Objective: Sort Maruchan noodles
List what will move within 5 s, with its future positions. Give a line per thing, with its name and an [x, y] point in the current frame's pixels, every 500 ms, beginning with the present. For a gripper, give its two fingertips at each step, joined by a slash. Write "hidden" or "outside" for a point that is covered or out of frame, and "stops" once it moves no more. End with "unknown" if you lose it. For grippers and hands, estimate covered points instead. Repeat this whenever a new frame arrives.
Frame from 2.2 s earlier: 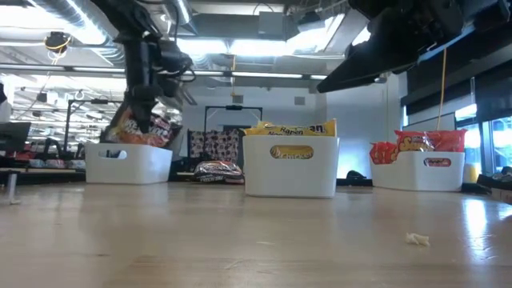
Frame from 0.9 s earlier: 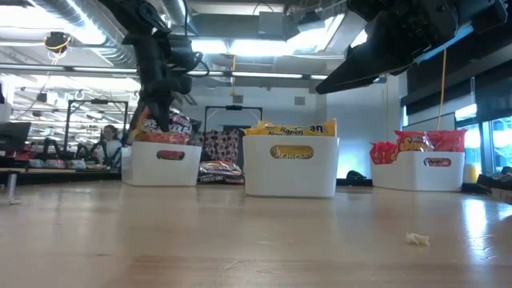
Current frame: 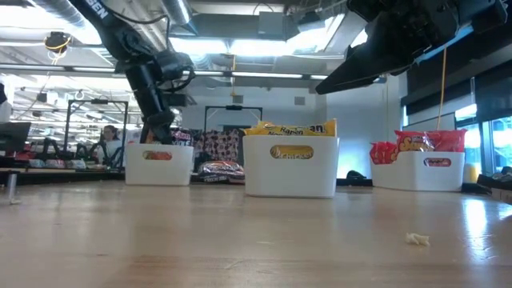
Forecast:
robot's left gripper: [169, 145]/[171, 147] [175, 142]/[176, 143] [175, 154]/[176, 155] [173, 152]/[176, 155] [171, 150]/[173, 155] [175, 137]/[178, 141] [190, 100]/[195, 99] [134, 96]/[132, 77] outside outside outside
robot's right gripper: [329, 75]/[319, 85] [328, 75]/[319, 85] [328, 74]/[319, 85] [328, 74]/[319, 85] [325, 68]/[317, 80] [325, 68]/[317, 80] [325, 69]/[316, 80] [323, 64]/[314, 76] [322, 63]/[315, 77] [328, 57]/[318, 77] [330, 56]/[319, 77]

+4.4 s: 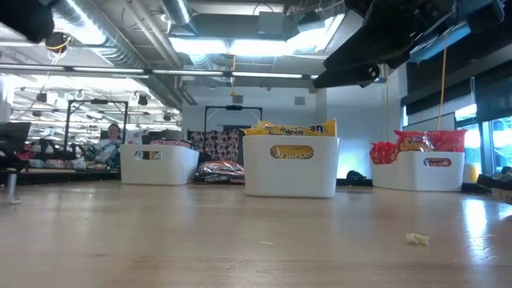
black Fire Noodle packet: hidden hidden hidden hidden hidden hidden hidden hidden [71, 148] [139, 119] [171, 100]
robot's left gripper: outside outside outside outside outside outside outside outside [115, 97]/[115, 97] [147, 73]/[147, 73] [168, 38]/[168, 38]
robot's right gripper: [325, 60]/[317, 78] [330, 56]/[319, 77] [335, 52]/[321, 75] [335, 52]/[321, 75] [333, 52]/[320, 75] [333, 51]/[319, 74] [329, 44]/[316, 67] [313, 32]/[301, 59] [272, 40]/[268, 71] [211, 69]/[221, 106] [182, 72]/[201, 99]

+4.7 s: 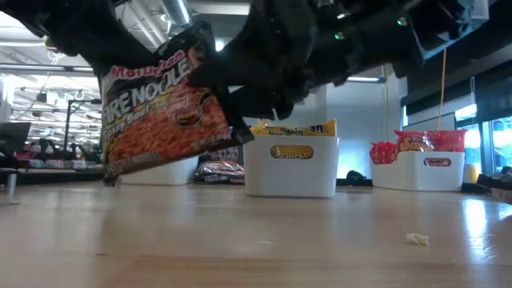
black Fire Noodle packet: [166, 107] [173, 95] [180, 83] [187, 71] [187, 74] [187, 76] [177, 76] [165, 74] [158, 80] [159, 96] [163, 117]
robot's left gripper: [157, 62]/[157, 62] [172, 28]/[172, 28] [171, 28]/[168, 22] [177, 34]/[155, 7] [185, 61]/[164, 36] [191, 85]/[177, 70] [188, 87]/[181, 78] [177, 87]/[168, 80] [155, 79]/[151, 76] [162, 89]/[161, 89] [162, 113]/[161, 115]
robot's right gripper: [189, 76]/[209, 105] [184, 75]/[201, 97] [192, 86]/[195, 89] [193, 86]/[194, 88] [190, 82]/[192, 84] [189, 80]/[191, 82] [188, 79]/[191, 82] [194, 63]/[201, 76] [297, 51]/[288, 66] [390, 51]/[351, 77] [365, 57]/[338, 77]

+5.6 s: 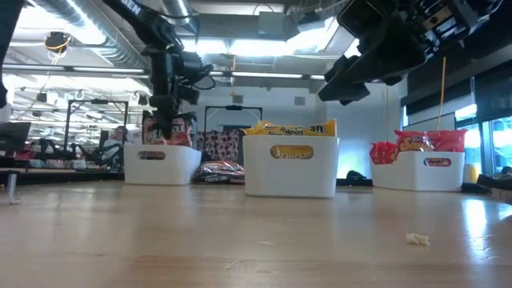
black Fire Noodle packet: [169, 138] [171, 137] [173, 136] [173, 138] [173, 148] [175, 155] stops
robot's left gripper: [169, 137]/[169, 138] [173, 136]/[172, 137] [183, 124]/[184, 124] [171, 136]/[171, 136] [171, 153]/[171, 153] [178, 156]/[176, 157] [173, 151]/[170, 154] [180, 123]/[179, 127] [203, 72]/[206, 66] [211, 68]/[208, 55] [210, 69]/[202, 52]
robot's right gripper: [346, 71]/[324, 88] [346, 71]/[324, 88] [346, 72]/[324, 88] [345, 72]/[323, 89] [344, 72]/[323, 89] [344, 72]/[323, 88] [344, 72]/[323, 88] [342, 72]/[321, 88] [343, 78]/[327, 96] [446, 97]/[430, 118] outside

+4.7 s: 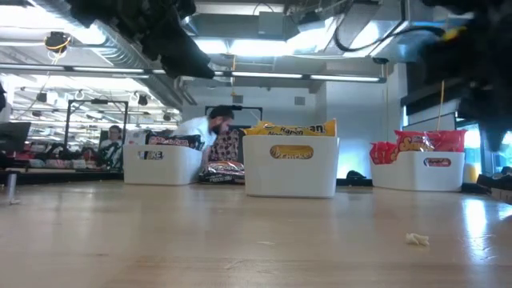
black Fire Noodle packet: [509, 186] [499, 189] [488, 192] [473, 194] [441, 197] [381, 197] [302, 195] [235, 190] [233, 187] [222, 182] [184, 184]
robot's left gripper: [215, 74]/[211, 61] [206, 63]/[197, 43] [206, 79]/[198, 64] [233, 116]/[225, 101] [235, 130]/[225, 115] [227, 122]/[217, 94] [175, 156]/[142, 129] [219, 171]/[223, 166] [189, 120]/[178, 96] [154, 202]/[141, 202] [137, 138]/[123, 124]
robot's right gripper: outside/[504, 142] outside [453, 146]/[430, 164] [382, 118]/[367, 133] outside [358, 153]/[348, 178] [288, 126]/[285, 140] [350, 197]/[325, 217] [347, 124]/[328, 142] [323, 190]/[312, 196] [292, 165]/[286, 172]

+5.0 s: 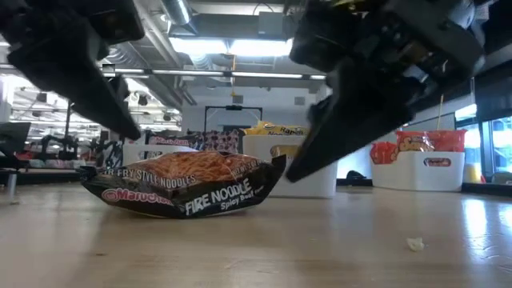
black Fire Noodle packet: [184, 184] [190, 186] [195, 187] [194, 186] [190, 184] [190, 182] [192, 176] [166, 154] [154, 128] [146, 101] [139, 89]
robot's left gripper: [137, 138]/[123, 124] [181, 148]/[179, 125] [189, 184]/[190, 165] [193, 202]/[194, 165] [198, 190]/[199, 156] [201, 178]/[200, 165] [200, 171]/[199, 170] [176, 127]/[176, 127] [137, 106]/[137, 106] [147, 69]/[147, 69] [148, 52]/[148, 52]
robot's right gripper: [292, 165]/[286, 172] [263, 123]/[259, 137] [244, 185]/[240, 182] [247, 189]/[244, 185] [245, 186]/[242, 183] [245, 186]/[242, 182] [296, 150]/[284, 151] [397, 179]/[372, 172] [397, 186]/[377, 173] [379, 191]/[367, 177] [296, 100]/[288, 105]

